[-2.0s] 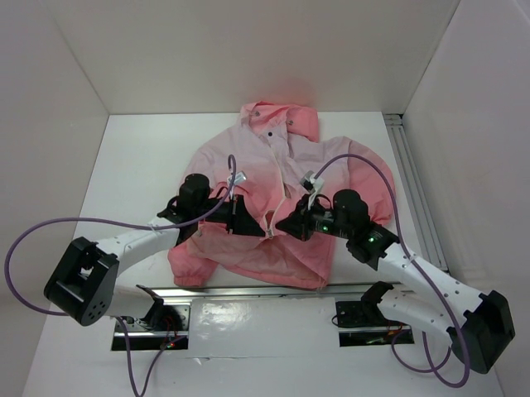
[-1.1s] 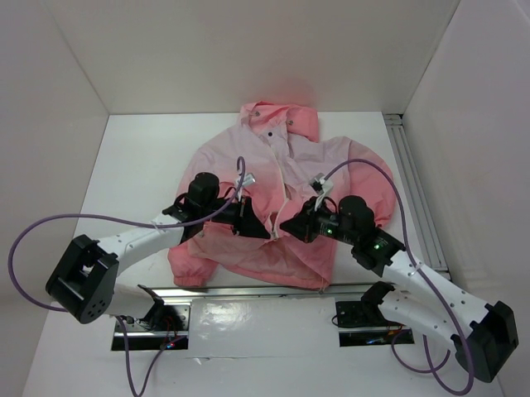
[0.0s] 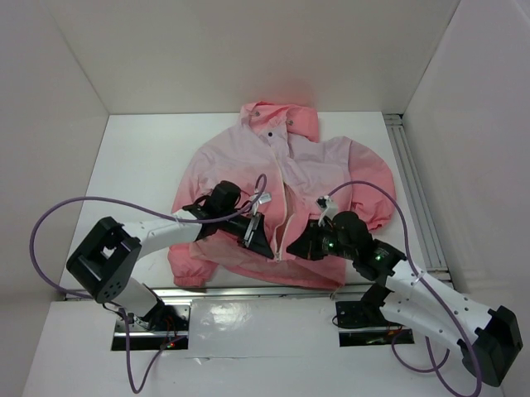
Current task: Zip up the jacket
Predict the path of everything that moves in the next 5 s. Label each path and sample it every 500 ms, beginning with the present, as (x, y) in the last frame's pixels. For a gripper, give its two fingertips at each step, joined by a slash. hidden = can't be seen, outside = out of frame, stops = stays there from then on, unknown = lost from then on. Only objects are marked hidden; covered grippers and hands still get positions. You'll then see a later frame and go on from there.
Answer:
robot's left gripper: (272, 256)/(272, 256) (260, 274)/(260, 274) (256, 277)/(256, 277) (255, 278)/(255, 278) (255, 278)/(255, 278) (255, 278)/(255, 278) (255, 278)/(255, 278) (255, 278)/(255, 278) stops
robot's right gripper: (288, 248)/(289, 248) (293, 244)/(303, 242) (253, 269)/(263, 258) (259, 297)/(269, 285) (257, 294)/(267, 283) (257, 287)/(263, 281) (261, 284)/(261, 284) (263, 282)/(263, 282) (265, 272)/(265, 272) (263, 264)/(263, 264) (265, 269)/(274, 259)

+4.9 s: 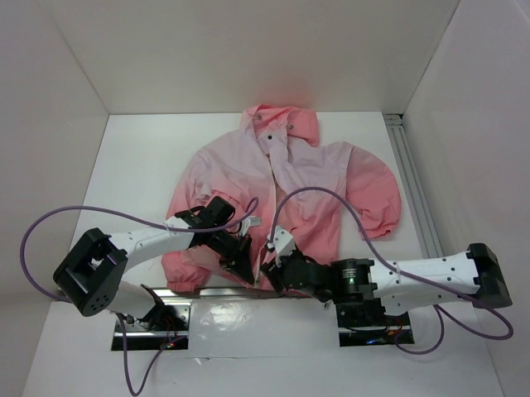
robot's right gripper: (263, 272)/(276, 257) (263, 267)/(276, 251) (260, 276)/(271, 254) (258, 296)/(263, 272) (256, 292)/(260, 268) (256, 289)/(259, 271) (256, 282)/(257, 274) (256, 281)/(257, 276) (256, 283)/(257, 280) (257, 285)/(257, 282) (256, 287)/(258, 275)

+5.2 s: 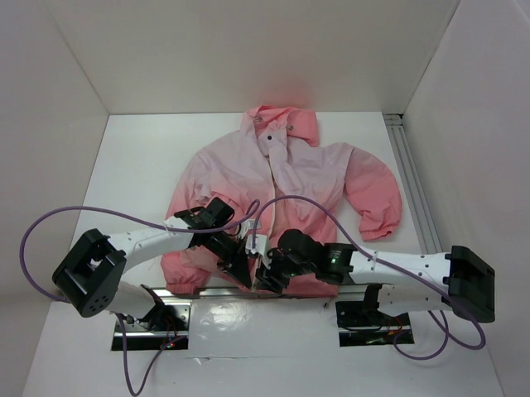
robot's left gripper: (250, 285)/(250, 285) (250, 286)/(250, 286) (250, 286)/(250, 286) (250, 286)/(250, 286) (250, 286)/(250, 286) (250, 286)/(250, 286) (251, 285)/(251, 285) (251, 284)/(251, 284) (235, 270)/(245, 270) (239, 280)/(251, 275) (238, 256)/(246, 251)
robot's right gripper: (256, 288)/(258, 275) (255, 291)/(256, 280) (255, 288)/(255, 284) (255, 287)/(255, 285) (255, 285)/(255, 283) (256, 284)/(256, 284) (258, 279)/(258, 279) (262, 265)/(262, 265) (263, 259)/(263, 259) (253, 240)/(253, 240) (249, 239)/(249, 239)

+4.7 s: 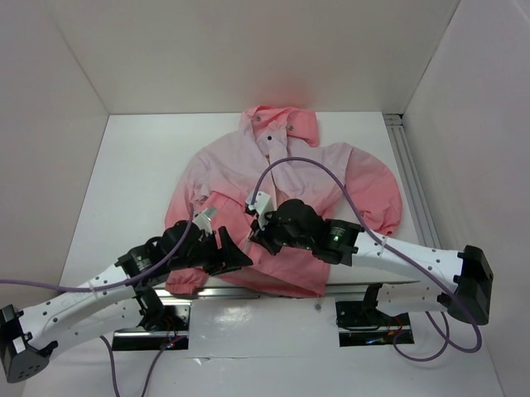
pink hooded jacket: (277, 203) (276, 202) (276, 202) (275, 203) (274, 197) (273, 185) (270, 174) (267, 190) (258, 196) stops
robot's left gripper: (241, 266)/(252, 261) (239, 256)/(248, 252) (241, 251)/(243, 250) (237, 258)/(238, 257) (228, 272)/(229, 271) (224, 251)/(226, 251) (162, 132)/(164, 131) (152, 194)/(153, 193) (130, 163)/(131, 162) (129, 169)/(133, 165) (152, 160)/(177, 149)
robot's right gripper: (250, 238)/(250, 238) (247, 238)/(247, 238) (245, 233)/(245, 233) (255, 211)/(255, 211) (285, 185)/(285, 185) (306, 135)/(306, 135) (319, 95)/(319, 95) (331, 168)/(331, 168) (377, 129)/(377, 129) (361, 148)/(361, 148) (337, 159)/(363, 163)

